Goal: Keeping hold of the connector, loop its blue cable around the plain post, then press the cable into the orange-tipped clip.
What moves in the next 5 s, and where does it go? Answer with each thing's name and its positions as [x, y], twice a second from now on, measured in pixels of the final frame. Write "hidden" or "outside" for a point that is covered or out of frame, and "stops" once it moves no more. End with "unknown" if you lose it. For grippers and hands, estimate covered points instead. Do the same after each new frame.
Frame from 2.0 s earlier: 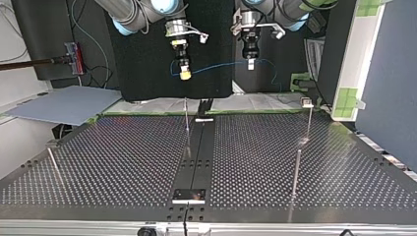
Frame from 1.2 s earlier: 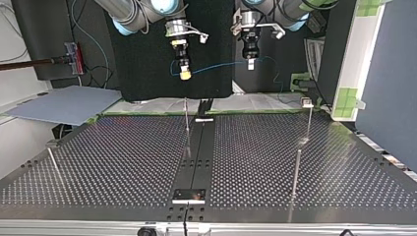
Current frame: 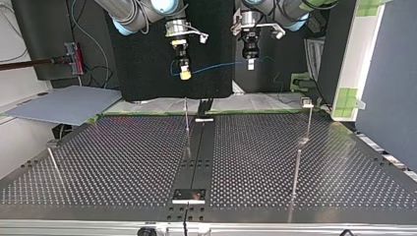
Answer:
blue cable with connector: [232, 63] [232, 63] [232, 63] [232, 63] [232, 63] [233, 61] [234, 59] [235, 58] [236, 57] [240, 64] [241, 81]
robot's left gripper: [251, 68] [251, 68] [251, 68] [251, 68] [251, 68] [250, 68] [248, 62] [248, 62] [251, 61] [264, 67] [267, 83]
robot's right gripper: [186, 75] [186, 75] [186, 75] [186, 75] [186, 75] [186, 75] [186, 75] [198, 70] [197, 65] [200, 79] [202, 99]

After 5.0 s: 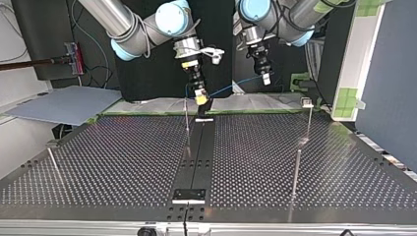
blue cable with connector: [241, 81] [249, 99] [256, 117] [265, 134] [273, 151] [279, 164] [278, 167] [272, 166] [267, 164] [263, 162] [260, 155]
robot's left gripper: [267, 83] [277, 102] [303, 120] [357, 150] [361, 164] [378, 191] [372, 192] [340, 189] [324, 180] [320, 172] [318, 171]
robot's right gripper: [202, 99] [192, 122] [180, 132] [179, 145] [181, 156] [185, 159] [188, 159] [186, 160] [189, 154] [200, 140] [206, 122]

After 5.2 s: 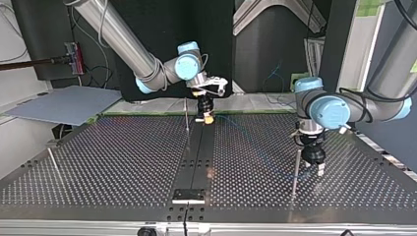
blue cable with connector: [259, 151] [256, 145] [256, 140] [256, 136] [257, 133] [259, 132] [262, 131] [264, 130] [265, 129] stops
robot's left gripper: [316, 170] [314, 169] [316, 169] [316, 168] [317, 168] [317, 168] [318, 168] [319, 168] [322, 168] stops
robot's right gripper: [210, 117] [211, 107] [206, 93] [195, 74] [183, 58] [178, 60] [173, 62] [169, 56] [166, 68] [161, 77] [154, 84]

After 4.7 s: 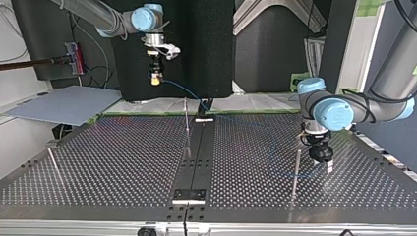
robot's left gripper: [325, 167] [325, 167] [325, 166] [324, 159] [322, 149] [318, 141] [313, 139] [312, 140] [311, 140] [316, 140] [321, 137]

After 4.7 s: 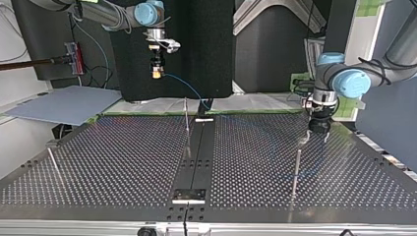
robot's left gripper: [319, 139] [321, 136] [328, 136] [359, 157] [377, 173] [354, 179] [318, 163] [294, 139] [294, 129] [308, 142] [313, 142]
robot's right gripper: [159, 74] [159, 74] [160, 75] [162, 75] [164, 75] stops

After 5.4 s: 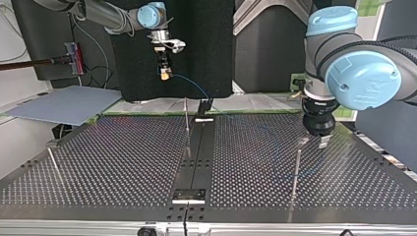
robot's left gripper: [319, 139] [320, 138] [303, 146] [274, 145] [257, 141] [257, 146] [267, 153] [268, 158] [269, 164] [271, 160] [278, 159]

